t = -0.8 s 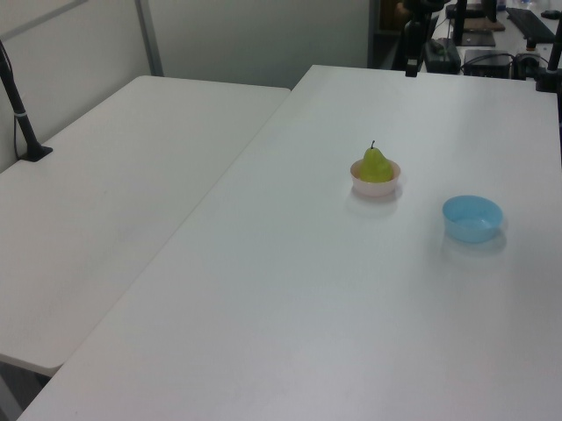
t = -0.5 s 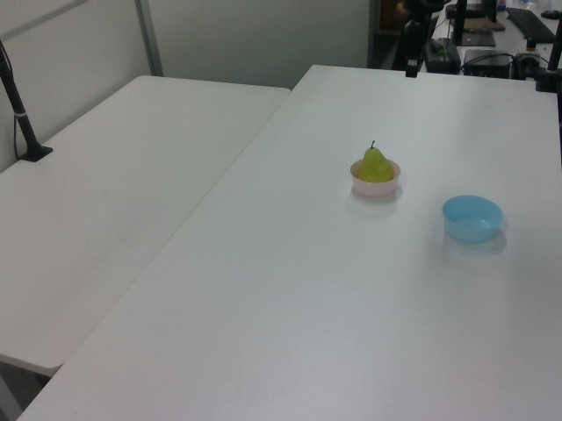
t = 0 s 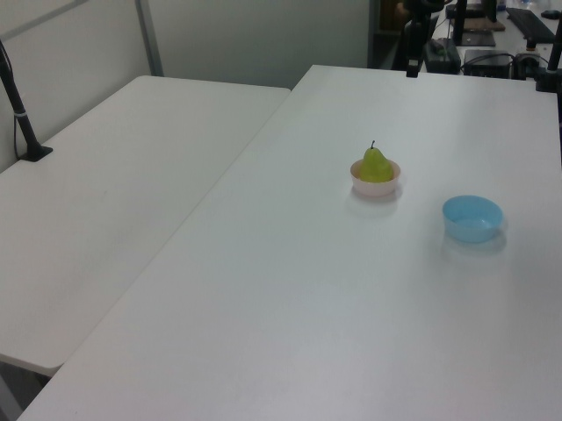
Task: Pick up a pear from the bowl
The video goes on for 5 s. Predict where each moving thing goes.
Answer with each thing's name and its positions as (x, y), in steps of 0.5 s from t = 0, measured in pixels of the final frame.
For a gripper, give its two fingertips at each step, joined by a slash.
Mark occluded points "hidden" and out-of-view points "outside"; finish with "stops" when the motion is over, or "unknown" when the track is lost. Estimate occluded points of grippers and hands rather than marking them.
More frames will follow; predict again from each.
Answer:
green pear: (376, 168) (376, 168) (376, 168) (376, 168) (376, 168) (376, 168) (377, 150) (383, 108) (395, 83) (405, 80) (405, 100)
gripper: (417, 63)/(412, 77) (404, 72)/(411, 88) (385, 109)/(389, 127) (381, 138)/(379, 156) (378, 151)/(374, 169) (373, 163)/(371, 175) (375, 146)/(373, 157) (382, 97)/(380, 106) (392, 79)/(389, 87) (408, 73)/(405, 81) (407, 99)/(403, 107)

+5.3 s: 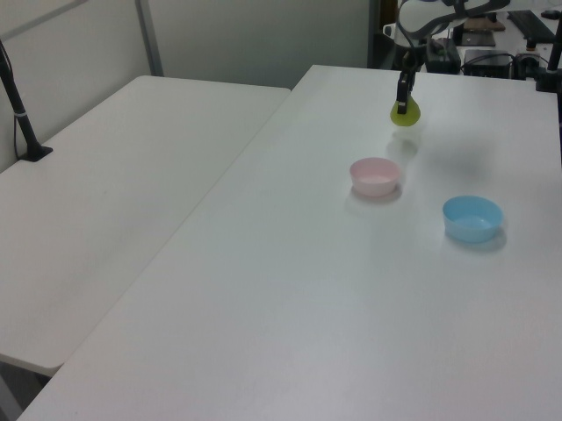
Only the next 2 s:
green pear: (405, 111) (400, 121) stops
gripper: (406, 107)/(402, 114) (405, 112)/(401, 122) (400, 84)/(394, 97) (415, 46)/(403, 56) (411, 65)/(402, 78)

